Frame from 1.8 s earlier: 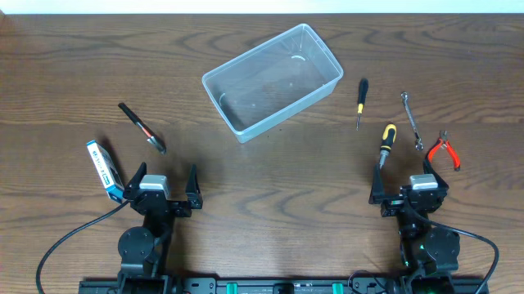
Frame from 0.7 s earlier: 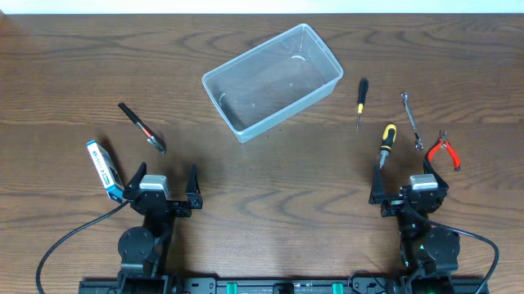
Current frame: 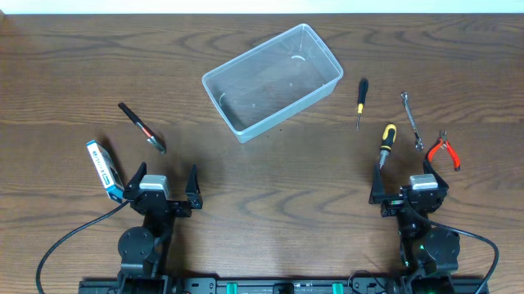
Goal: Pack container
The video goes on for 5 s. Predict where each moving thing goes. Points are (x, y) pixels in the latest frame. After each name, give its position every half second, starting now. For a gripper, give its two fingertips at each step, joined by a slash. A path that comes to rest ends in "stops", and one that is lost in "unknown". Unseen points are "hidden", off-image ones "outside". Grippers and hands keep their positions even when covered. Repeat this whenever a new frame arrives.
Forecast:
clear plastic container: (273, 83) (273, 83) (273, 83) (273, 83) (273, 83) (273, 83) (273, 83) (273, 83) (280, 86) (285, 89) (286, 91)
robot's left gripper: (150, 165)/(193, 167) (150, 165)/(193, 167) (136, 161)/(183, 160) (151, 163)/(193, 160) (204, 154)/(205, 154) (245, 148)/(246, 148) (253, 139)/(253, 139) (255, 141)/(255, 141) (258, 134)/(259, 134) (253, 130)/(254, 130) (246, 128)/(246, 128)
robot's right gripper: (376, 165)/(422, 161) (372, 166)/(415, 161) (373, 145)/(418, 141) (366, 87)/(383, 83) (342, 48)/(342, 48) (330, 67)/(330, 67) (326, 74)/(326, 74) (322, 75)/(322, 75) (326, 97)/(326, 97) (329, 109)/(329, 109) (318, 113)/(318, 113)

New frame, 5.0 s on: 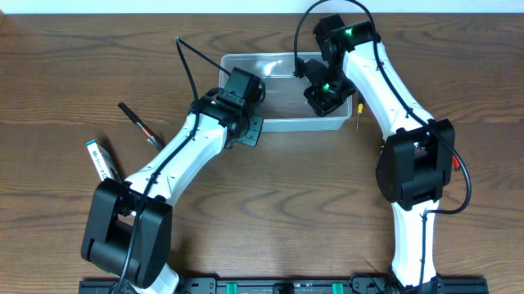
robot's left gripper: (246, 128)/(246, 128) (206, 119)/(212, 121) (134, 130)/(150, 128) (131, 130)/(147, 128) (131, 130)/(147, 128) (131, 130)/(147, 128) (128, 131)/(149, 127) (117, 136)/(159, 129) stops
robot's right gripper: (318, 113)/(318, 113) (359, 42)/(359, 42) (384, 64)/(384, 64) (368, 83)/(368, 83) (355, 88)/(356, 88) (350, 88)/(350, 88) (353, 86)/(364, 85) (381, 49)/(426, 58) (364, 75)/(401, 86) (357, 80)/(393, 89) (351, 90)/(384, 97)

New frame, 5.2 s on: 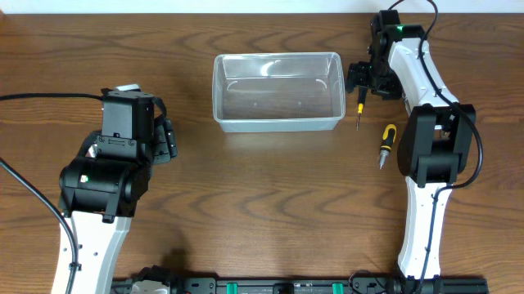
thin black-handled screwdriver: (361, 102) (361, 102) (361, 102) (361, 102) (361, 102) (361, 102) (364, 101) (351, 63) (307, 80) (286, 98) (286, 103)
robot's right gripper: (351, 91)/(384, 97) (350, 97)/(383, 102) (354, 98)/(379, 101) (356, 99)/(368, 101) (359, 100)/(364, 100) (359, 100)/(364, 100) (362, 100)/(367, 101) (348, 39)/(353, 37) (283, 81)/(284, 76) (283, 104)/(283, 100) (282, 105)/(283, 99)

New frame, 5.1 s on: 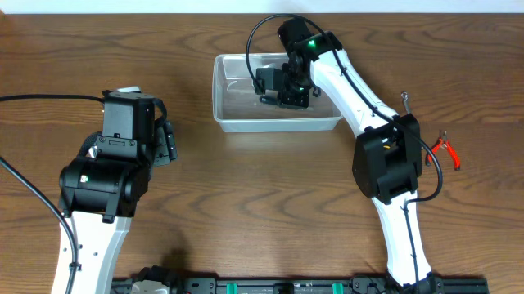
thin black-handled screwdriver: (286, 103) (285, 107) (285, 111) (285, 112) (285, 114) (285, 115) (285, 116) (285, 117) (285, 118) stops
robot's right gripper: (282, 106)/(283, 97) (281, 111)/(284, 93) (288, 97)/(288, 97) (296, 86)/(296, 86) (301, 102)/(301, 102) (298, 105)/(298, 105) (299, 110)/(299, 110) (290, 119)/(290, 119) (285, 126)/(285, 126) (274, 119)/(280, 116) (272, 109)/(272, 109)

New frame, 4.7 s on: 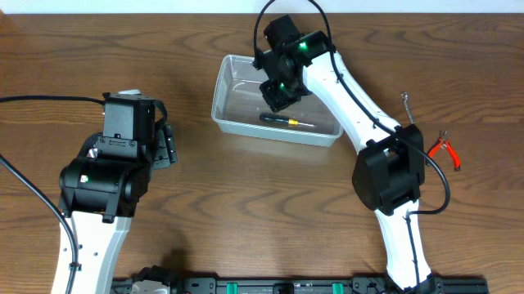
robot's left gripper: (117, 143)/(159, 137) (117, 143)/(159, 137) (117, 145)/(159, 139) (117, 145)/(159, 139) (115, 145)/(161, 139) (109, 152)/(158, 145) (88, 167)/(145, 155) (77, 119)/(131, 103) (92, 115)/(143, 101) stops
robot's right gripper: (274, 104)/(274, 104) (263, 121)/(263, 121) (253, 133)/(253, 133) (250, 129)/(251, 128) (306, 59)/(345, 43) (412, 71)/(463, 83) (406, 120)/(453, 137) (382, 122)/(421, 136) (370, 129)/(407, 139) (369, 135)/(404, 147) (370, 143)/(400, 155)

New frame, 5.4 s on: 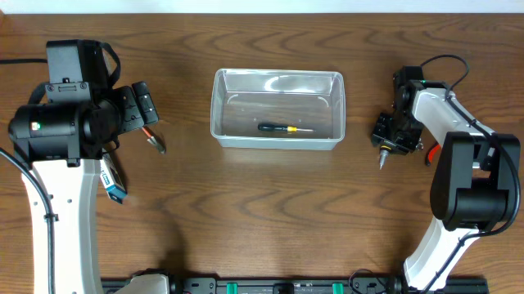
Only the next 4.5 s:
stubby yellow and black screwdriver: (386, 145) (386, 144) (388, 126) (339, 102) (298, 106) (286, 127) (282, 134) stops
robot's right gripper: (378, 145)/(392, 151) (382, 147)/(389, 150) (384, 139)/(391, 141) (338, 89)/(344, 84) (282, 124)/(282, 116) (285, 139)/(285, 128) (287, 105)/(292, 90) (396, 66)/(439, 46) (399, 112)/(432, 101) (395, 120)/(423, 110)

